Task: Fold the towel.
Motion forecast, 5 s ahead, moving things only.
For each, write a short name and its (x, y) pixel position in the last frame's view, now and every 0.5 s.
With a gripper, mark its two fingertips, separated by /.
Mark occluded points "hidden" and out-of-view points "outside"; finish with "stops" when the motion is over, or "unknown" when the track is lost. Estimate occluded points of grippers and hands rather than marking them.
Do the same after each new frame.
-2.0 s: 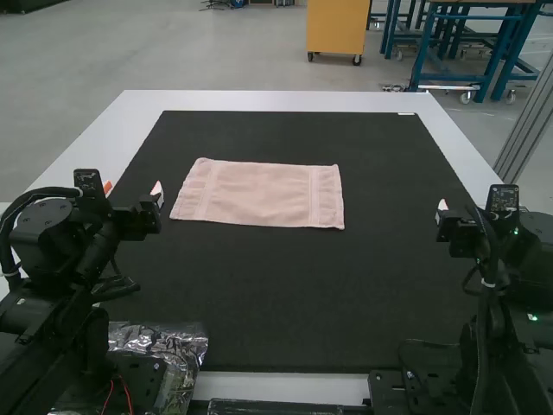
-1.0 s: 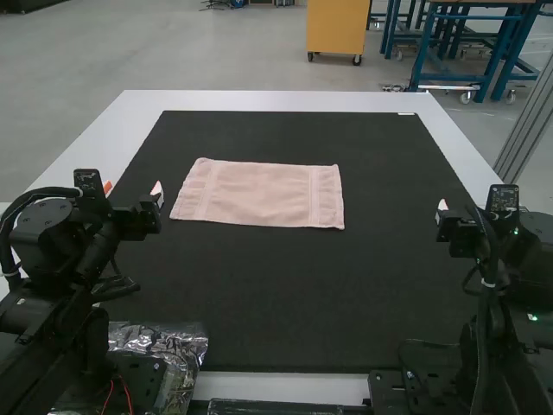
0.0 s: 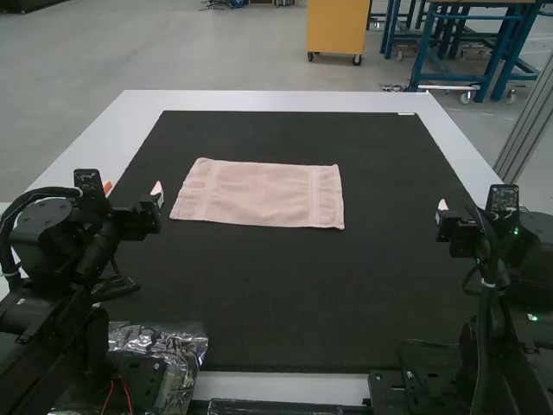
robot's left gripper: (109, 190)/(156, 187) (109, 190)/(156, 187) (109, 190)/(156, 187) (109, 190)/(156, 187) (109, 190)/(156, 187) (91, 161)/(144, 166) (45, 127)/(110, 132) (79, 51)/(137, 58) (126, 136)/(165, 135) (138, 155)/(175, 154) (146, 169)/(181, 169)
robot's right gripper: (443, 202)/(496, 198) (443, 202)/(496, 198) (443, 202)/(496, 198) (443, 202)/(496, 198) (443, 202)/(495, 198) (442, 193)/(496, 181) (482, 125)/outside (472, 69)/(531, 63) (398, 133)/(436, 131) (348, 161)/(381, 157) (340, 162)/(371, 159)

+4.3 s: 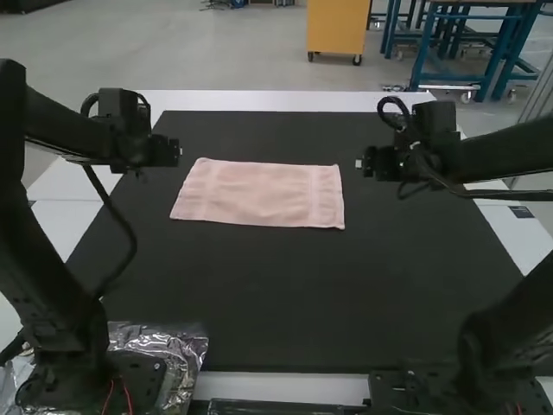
robot's left gripper: (138, 154)/(176, 153) (143, 162)/(179, 161) (151, 177)/(185, 177) (156, 172)/(189, 173) (160, 175)/(191, 176) (162, 175)/(193, 176) (163, 174)/(192, 175) (176, 174)/(184, 175) (185, 174)/(185, 174) (184, 154)/(184, 154) (169, 167)/(198, 170)
robot's right gripper: (357, 161)/(391, 157) (342, 164)/(374, 161) (336, 173)/(366, 170) (330, 172)/(358, 169) (327, 176)/(355, 173) (326, 177)/(353, 173) (326, 179)/(353, 174) (335, 177)/(340, 177) (337, 177)/(337, 177) (339, 168)/(339, 168) (341, 173)/(341, 173)

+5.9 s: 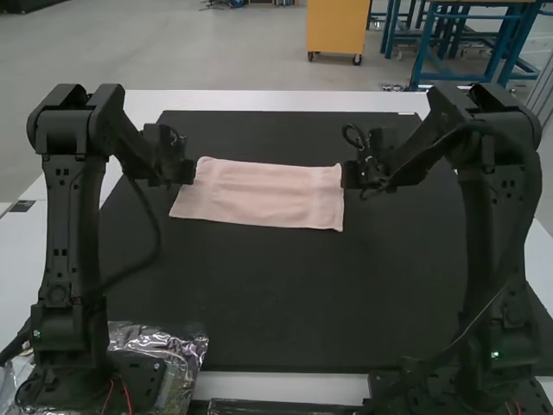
pink towel: (262, 195) (260, 196) (259, 197) (258, 199) (257, 205) (256, 209) (255, 209) (255, 209) (271, 207) (287, 204) (284, 202)
robot's left gripper: (190, 173)/(190, 173) (190, 160)/(190, 160) (178, 156)/(178, 156) (174, 167)/(174, 167) (169, 185)/(169, 185) (151, 196)/(184, 201) (146, 182)/(180, 185) (142, 168)/(177, 171) (141, 162)/(176, 166) (152, 152)/(188, 157) (154, 146)/(190, 152)
robot's right gripper: (340, 173)/(340, 173) (340, 173)/(340, 173) (342, 166)/(342, 166) (345, 176)/(345, 176) (345, 199)/(345, 199) (330, 205)/(355, 205) (324, 201)/(350, 201) (317, 212)/(343, 209) (337, 213)/(337, 213) (372, 183)/(372, 183) (308, 177)/(308, 177)

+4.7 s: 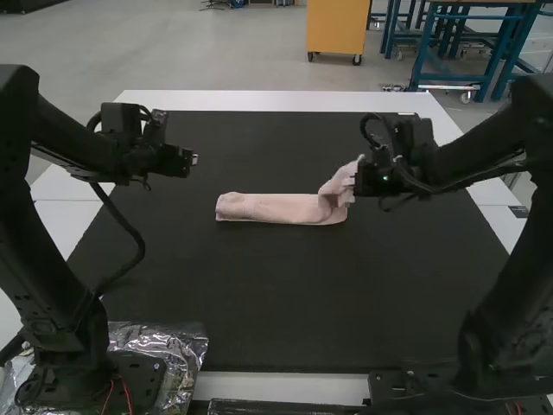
pink towel: (293, 203) (278, 201) (263, 201) (257, 203) stops
robot's left gripper: (158, 152)/(193, 158) (153, 144)/(189, 150) (146, 141)/(183, 147) (143, 142)/(180, 148) (132, 132)/(172, 138) (128, 126)/(169, 132) (126, 123)/(168, 128) (114, 89)/(161, 96) (69, 24)/(131, 31) outside outside
robot's right gripper: (346, 179)/(346, 179) (290, 182)/(290, 182) (253, 190)/(253, 190) (219, 193)/(239, 185) (241, 163)/(241, 163) (250, 186)/(250, 186) (255, 204)/(255, 204) (264, 133)/(272, 132) (317, 21)/(353, 22) outside (543, 16)/outside

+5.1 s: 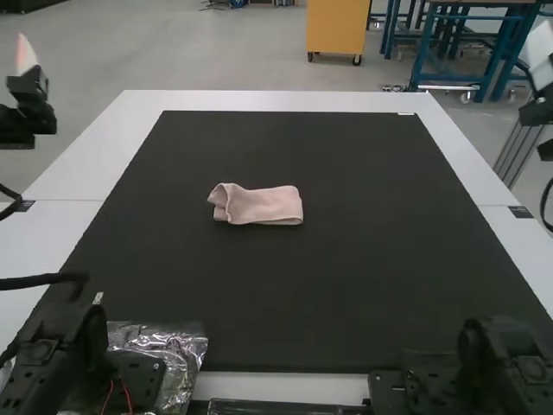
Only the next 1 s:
robot's left gripper: outside/(10, 37) (52, 124)/(117, 129) (82, 190)/(134, 185)
robot's right gripper: (539, 23)/outside (468, 140)/(533, 141) (448, 193)/(502, 196)

